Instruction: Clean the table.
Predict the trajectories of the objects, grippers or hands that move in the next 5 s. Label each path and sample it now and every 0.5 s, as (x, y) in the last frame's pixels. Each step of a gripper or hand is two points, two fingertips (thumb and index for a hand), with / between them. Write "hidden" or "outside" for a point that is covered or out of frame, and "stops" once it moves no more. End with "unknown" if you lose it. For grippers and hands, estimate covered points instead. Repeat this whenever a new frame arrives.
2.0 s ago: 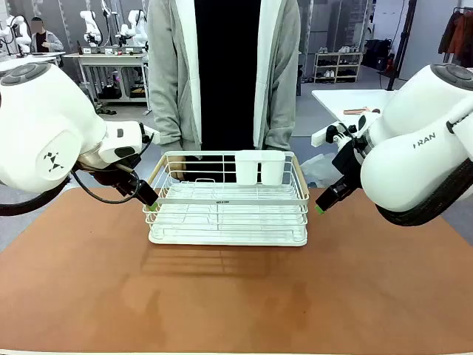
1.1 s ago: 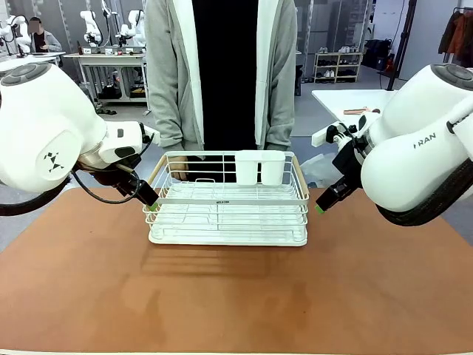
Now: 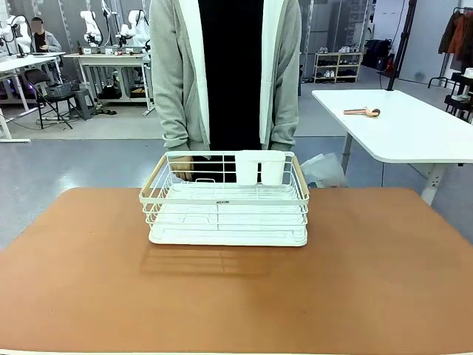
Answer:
pink-handled lint roller: (365, 112) (365, 112) (365, 112) (365, 112) (365, 112) (361, 108) (253, 102) (236, 101) (229, 99) (171, 99) (110, 102)
hand on the left: (193, 172)/(191, 180) (204, 173)/(201, 181) (232, 174)/(229, 182) (259, 171)/(256, 180) (279, 168)/(276, 178) (269, 170)/(266, 180) (222, 157)/(222, 169) (224, 112)/(229, 122) (224, 93)/(231, 103) (168, 91)/(173, 104) (109, 93)/(114, 108)
hand on the right: (273, 170)/(276, 179) (279, 170)/(282, 179) (330, 128)/(335, 132) (344, 113)/(351, 115) (353, 112)/(361, 113) (353, 115)/(358, 119) (259, 109)/(256, 114) (237, 96)/(234, 103) (247, 93)/(242, 105) (283, 132)/(279, 143) (305, 168)/(305, 177)

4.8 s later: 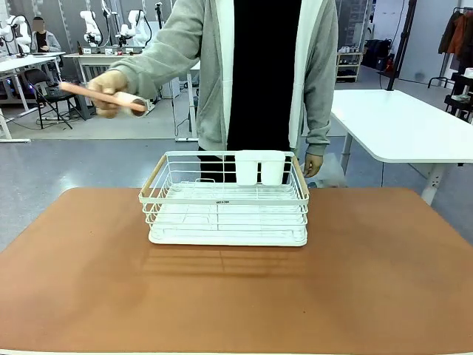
pink-handled lint roller: (112, 100) (106, 106) (100, 112) (97, 116) (97, 116) (91, 120) (86, 122) (84, 124) stops
hand on the left: (112, 91)/(117, 106) (105, 97)/(111, 111) (98, 102)/(105, 117) (94, 106)/(102, 120) (94, 108)/(101, 122) (88, 111)/(96, 126) (83, 112)/(91, 128) (81, 115)/(87, 129) (76, 115)/(84, 132) (134, 145)/(136, 157) (179, 170)/(174, 179)
hand on the right: (306, 169)/(305, 177) (303, 168)/(304, 176) (301, 167)/(302, 176) (296, 168)/(298, 177) (290, 169)/(292, 178) (288, 170)/(290, 179) (287, 170)/(287, 179) (285, 171)/(285, 180) stops
robot's left gripper: outside outside outside outside (30, 90)/(8, 126) (59, 100)/(37, 133) (73, 102)/(58, 130) (70, 115)/(64, 126) stops

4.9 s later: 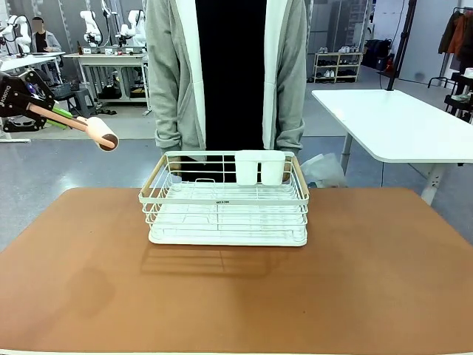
white wire dish rack: (225, 200) (225, 200) (227, 194) (235, 159) (230, 125) (227, 122) (208, 122) (208, 118) (218, 117) (224, 116) (227, 116)
pink-handled lint roller: (84, 128) (84, 128) (84, 128) (84, 128) (84, 128) (84, 128) (84, 128) (84, 128) (84, 128) (88, 132) (97, 142)
hand on the left: (181, 169)/(178, 177) (173, 175)/(159, 184) (174, 164)/(156, 180) (179, 133)/(159, 147) (183, 118)/(165, 128) (180, 116)/(163, 126) (163, 118)/(146, 128) (162, 115)/(147, 124) (174, 112)/(159, 123) (182, 111)/(167, 122) (185, 110)/(170, 121)
hand on the right: (282, 172)/(284, 180) (288, 174)/(301, 185) (291, 169)/(309, 184) (296, 142)/(314, 152) (290, 120)/(307, 133) (278, 117)/(294, 128) (254, 118)/(269, 128) (251, 112)/(266, 121) (263, 111)/(277, 121) (272, 113)/(285, 123) (275, 114)/(289, 124)
robot's left gripper: (70, 117)/(66, 125) (70, 117)/(66, 125) (70, 117)/(66, 125) (70, 117)/(66, 125) (70, 117)/(66, 125) (70, 117)/(66, 125) (70, 117)/(66, 125) (70, 117)/(66, 125) (70, 117)/(66, 125) (70, 117)/(66, 125) (91, 128)/(85, 134)

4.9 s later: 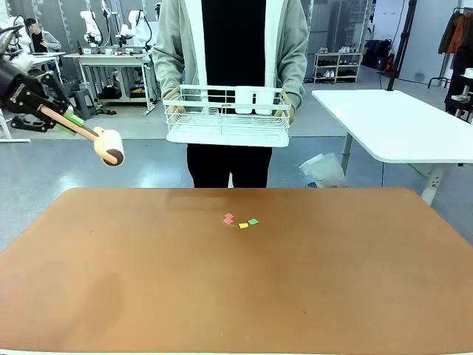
pink-handled lint roller: (93, 138) (115, 157) (137, 176) (145, 181) (163, 187) (178, 193) (185, 202) (186, 210) (191, 210) (239, 213) (286, 215)
red paper scrap: (229, 216) (229, 216) (229, 216) (229, 216) (229, 216) (229, 216) (229, 216) (229, 216) (229, 216) hidden (299, 207)
red paper scrap: (228, 221) (228, 221) (228, 221) (228, 221) (228, 221) (228, 221) (228, 221) (228, 221) (228, 221) hidden (301, 212)
robot's left gripper: (84, 126)/(78, 132) (125, 152)/(120, 156) (132, 167)/(127, 171) (133, 167)/(128, 171) (157, 175)/(152, 178) (171, 180)/(166, 184) (178, 190)/(174, 193) (178, 199)/(173, 202) (182, 198)/(177, 202) (232, 203)/(227, 206) (286, 206)/(281, 210)

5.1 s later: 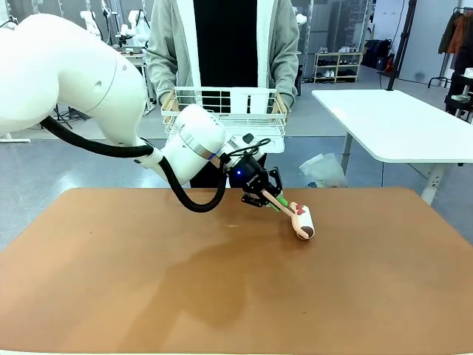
white wire dish rack: (223, 121) (220, 122) (217, 122) (214, 120) (213, 120) (212, 121) (219, 124) (235, 132) (239, 159) (232, 196) (230, 204)
pink-handled lint roller: (295, 216) (294, 211) (277, 182) (196, 162) (77, 170) (56, 178) stops
red paper scrap: (299, 207) (297, 202) (282, 176) (204, 159) (88, 166) (69, 172) stops
red paper scrap: (301, 212) (298, 207) (282, 181) (202, 163) (85, 171) (66, 179) stops
hand on the left: (182, 115)/(166, 125) (177, 116)/(162, 126) (174, 116)/(159, 126) (171, 116)/(156, 125) (171, 116)/(154, 125) (169, 116)/(153, 126) (173, 118)/(158, 128) (182, 122)/(168, 133) (181, 140)/(164, 149) (168, 163)/(150, 170) (173, 165)/(165, 176)
hand on the right: (271, 118)/(285, 128) (268, 118)/(280, 128) (265, 118)/(278, 127) (263, 118)/(276, 126) (262, 118)/(276, 126) (262, 118)/(276, 127) (269, 118)/(282, 128) (286, 122)/(301, 133) (296, 145)/(315, 156) (298, 172)/(315, 185) (306, 170)/(313, 185)
robot's left gripper: (286, 206)/(281, 210) (285, 205)/(280, 209) (281, 149)/(274, 153) (201, 148)/(194, 150) (50, 161)/(40, 162) (54, 164)/(44, 165) stops

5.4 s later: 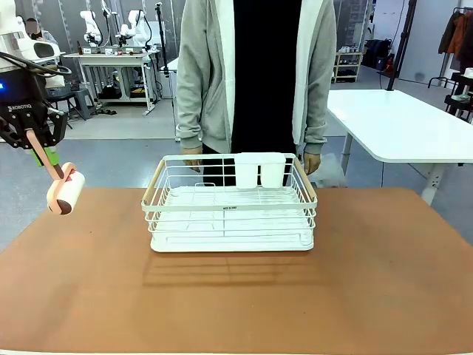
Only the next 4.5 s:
pink-handled lint roller: (60, 177) (77, 176) (94, 174) (106, 177) (109, 190) (108, 199) (106, 203) (104, 206) (104, 212) (105, 215)
red paper scrap: (72, 172) (79, 172) (86, 172) (92, 178) (96, 192) (94, 201) stops
red paper scrap: (69, 178) (80, 177) (92, 175) (101, 180) (105, 193) (103, 202) stops
hand on the left: (201, 164)/(199, 172) (193, 168)/(191, 176) (185, 171)/(182, 180) stops
hand on the right: (306, 166)/(307, 175) (291, 168)/(293, 177) (277, 170)/(279, 179) (269, 172)/(272, 181) stops
robot's left gripper: (54, 163)/(44, 164) (55, 163)/(46, 164) (92, 164)/(85, 168) (99, 168)/(96, 174) (108, 179)/(106, 185) (103, 186)/(101, 192) (103, 184)/(95, 205) (100, 188)/(88, 213) (95, 185)/(80, 210) (90, 180)/(75, 205)

